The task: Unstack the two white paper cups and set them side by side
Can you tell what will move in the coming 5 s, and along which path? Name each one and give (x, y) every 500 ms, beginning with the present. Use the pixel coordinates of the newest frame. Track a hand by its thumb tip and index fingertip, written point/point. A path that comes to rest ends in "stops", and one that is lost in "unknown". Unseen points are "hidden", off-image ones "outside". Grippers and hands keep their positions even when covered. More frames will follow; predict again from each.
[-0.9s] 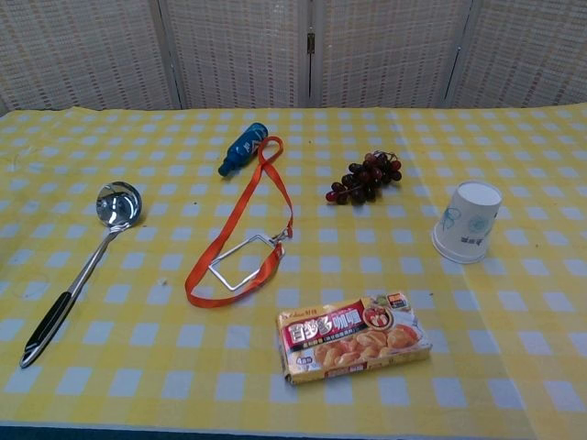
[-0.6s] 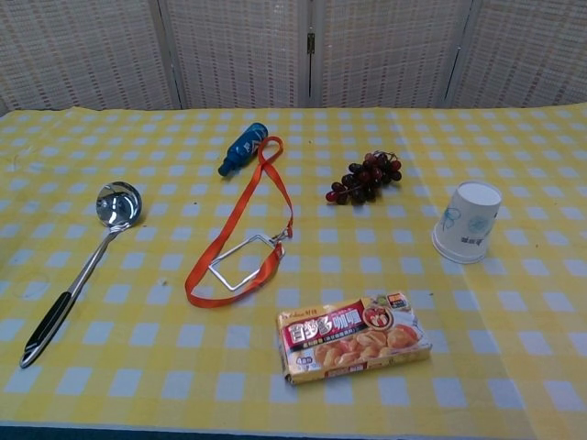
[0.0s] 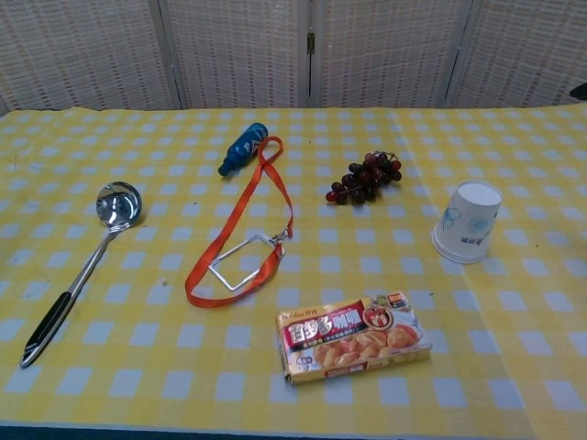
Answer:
white paper cup with blue pattern: (468, 222) (468, 222) (468, 222) (468, 222) (468, 221) (467, 218) (476, 190) (493, 127) (431, 189) (420, 219) (419, 222)
five-fingered robot hand: (585, 158)/(571, 93) (537, 202)/(491, 149) (509, 208)/(469, 167) (497, 208)/(461, 176) (491, 208)/(459, 182) (489, 205)/(459, 182) (502, 177)/(469, 152) (530, 112)/(489, 82) (458, 175)/(423, 150) (443, 207)/(412, 184) (441, 211)/(411, 187)

